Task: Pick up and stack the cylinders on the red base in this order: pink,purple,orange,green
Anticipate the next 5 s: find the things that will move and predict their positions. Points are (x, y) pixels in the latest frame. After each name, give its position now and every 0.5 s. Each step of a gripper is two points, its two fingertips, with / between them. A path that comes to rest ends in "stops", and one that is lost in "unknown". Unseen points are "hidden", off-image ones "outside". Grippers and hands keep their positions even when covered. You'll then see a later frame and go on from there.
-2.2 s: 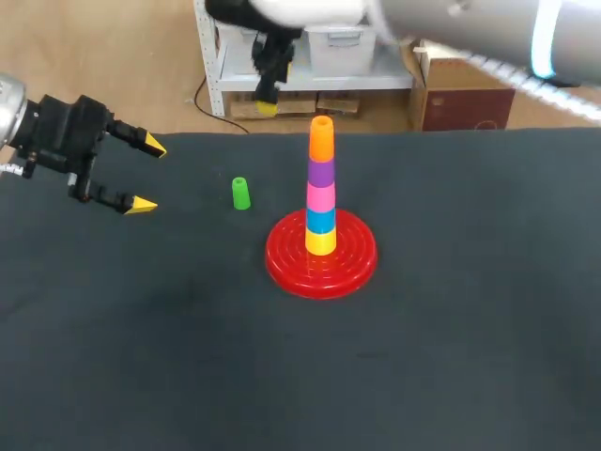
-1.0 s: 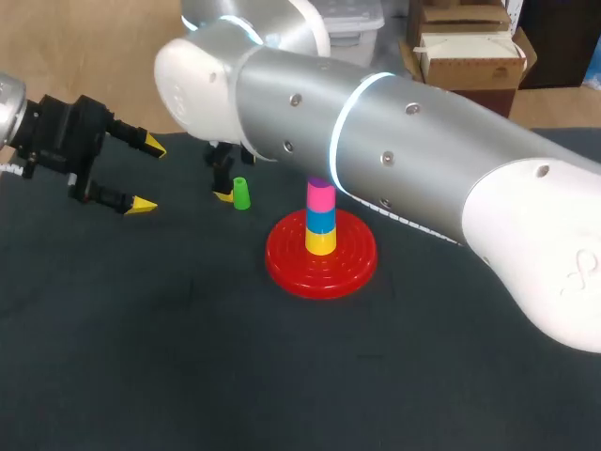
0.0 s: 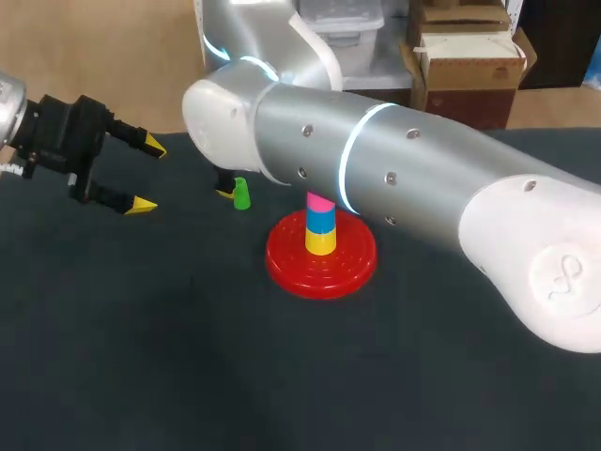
green cylinder: (241, 194) (241, 194) (241, 194) (241, 194) (242, 193) (255, 146) (270, 89) (294, 86) (301, 102) (311, 101) (315, 103)
robot's right gripper: (228, 194)/(247, 159) (229, 201)/(248, 166) (232, 195)/(245, 168) (234, 192)/(244, 170) (237, 191)/(243, 174) (244, 144)/(248, 133) (261, 62)/(268, 52) (286, 75)/(295, 64) (294, 92)/(303, 81) (307, 89)/(316, 79) (320, 93)/(329, 84)

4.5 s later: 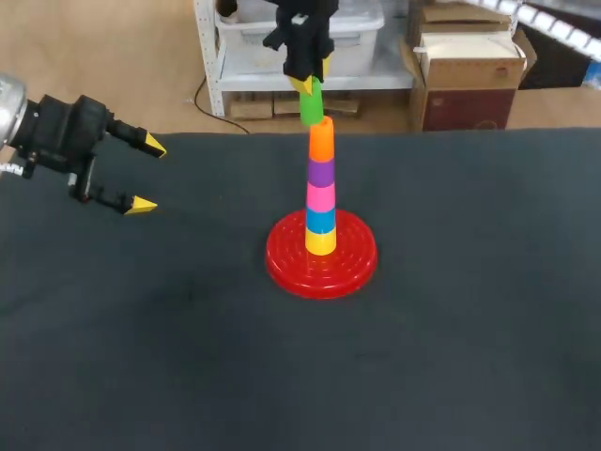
green cylinder: (311, 101) (315, 103) (319, 104) (321, 105) (319, 105) (319, 107) (322, 113) (319, 112) (315, 109) stops
robot's right gripper: (307, 89)/(316, 79) (320, 93)/(329, 84) (324, 96)/(333, 86) (319, 96)/(328, 87) (319, 96)/(328, 87) (313, 97)/(321, 88) (317, 106)/(326, 97) (314, 101)/(323, 92) (313, 97)/(321, 88) stops

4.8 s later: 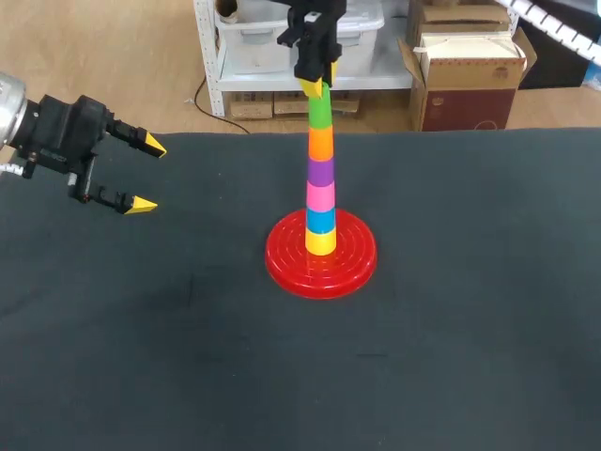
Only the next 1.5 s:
robot's right gripper: (316, 94)/(324, 85) (318, 92)/(326, 83) (314, 94)/(321, 86) (307, 104)/(316, 95)

